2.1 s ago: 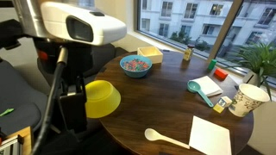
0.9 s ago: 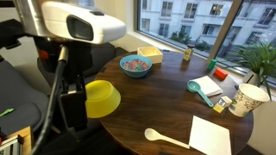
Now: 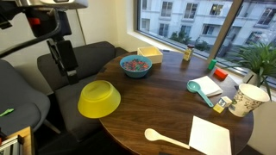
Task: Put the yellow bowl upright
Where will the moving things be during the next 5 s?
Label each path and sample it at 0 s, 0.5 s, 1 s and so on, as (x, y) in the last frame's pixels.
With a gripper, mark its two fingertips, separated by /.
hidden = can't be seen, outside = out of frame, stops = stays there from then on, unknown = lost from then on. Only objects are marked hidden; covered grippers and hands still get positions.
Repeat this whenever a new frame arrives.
gripper: (76, 85)/(67, 77) (76, 86)/(68, 78) (67, 84)/(60, 79) (69, 90)/(57, 88) (70, 92)/(58, 91) (74, 98)/(62, 99) (79, 93)/(67, 97) (80, 91)/(67, 98) (79, 93)/(66, 100) (79, 92)/(66, 104) (79, 89)/(67, 103)

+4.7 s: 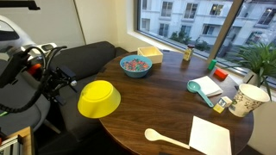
gripper: (79, 90)/(66, 103) (80, 89)/(68, 103) (80, 92)/(69, 106) (81, 90)/(73, 105) (83, 91)/(76, 106) (85, 91)/(78, 106) (86, 92)/(80, 107) (87, 91)/(82, 107) (88, 91)/(84, 107) (90, 91)/(86, 106) (93, 89)/(89, 105)

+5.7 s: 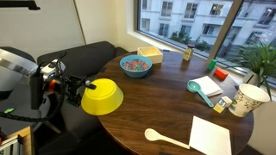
yellow bowl: (102, 97) (102, 94) (103, 94) (109, 96) (115, 95) (118, 90) (117, 87) (116, 87) (118, 85) (122, 86) (130, 92)
gripper: (95, 87)/(92, 101) (98, 82)/(97, 92) (100, 82)/(99, 92) (107, 80)/(105, 89) (116, 79)/(112, 86) (120, 79)/(115, 82) (117, 83)/(113, 82) (117, 82)/(113, 82) (121, 84)/(117, 80) (123, 90)/(121, 83) (126, 97)/(124, 87)

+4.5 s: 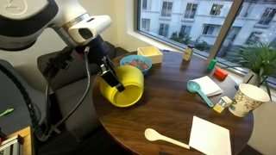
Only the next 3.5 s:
yellow bowl: (122, 86) (131, 92) (138, 90) (139, 93) stops
gripper: (123, 90)/(121, 83) (126, 97)/(124, 87) (127, 100)/(125, 86) (127, 98)/(125, 80) (128, 89)/(126, 72) (127, 80)/(125, 64) (126, 75)/(125, 60) (126, 75)/(125, 60)

